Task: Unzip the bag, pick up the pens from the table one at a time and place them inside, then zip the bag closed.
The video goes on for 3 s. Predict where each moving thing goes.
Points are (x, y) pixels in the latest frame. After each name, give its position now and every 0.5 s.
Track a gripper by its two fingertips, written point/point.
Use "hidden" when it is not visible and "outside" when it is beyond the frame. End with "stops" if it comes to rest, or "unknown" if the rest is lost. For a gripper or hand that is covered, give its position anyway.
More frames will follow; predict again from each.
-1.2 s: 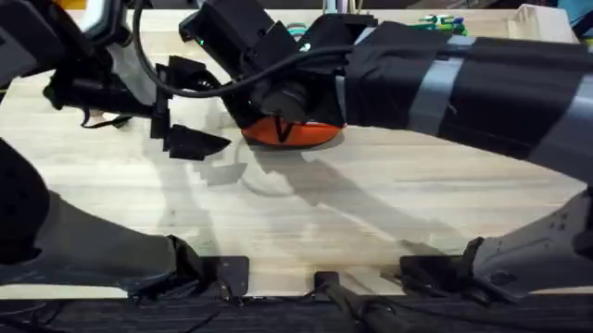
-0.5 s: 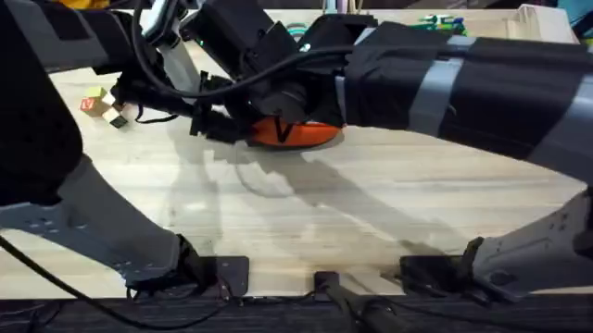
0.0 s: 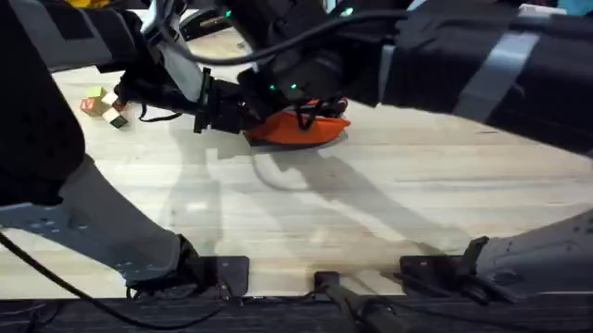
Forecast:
robot's left gripper: (261, 118)/(260, 118) (262, 119)/(262, 119) (263, 119)/(263, 119) (261, 123)/(261, 123) (259, 124)/(259, 124) (259, 124)/(259, 124) (260, 106)/(258, 142)
robot's right gripper: (257, 92)/(257, 92) (295, 92)/(295, 92) (360, 86)/(360, 86) (384, 83)/(385, 83) (402, 55)/(415, 55) (395, 62)/(452, 45) (410, 67)/(471, 50)

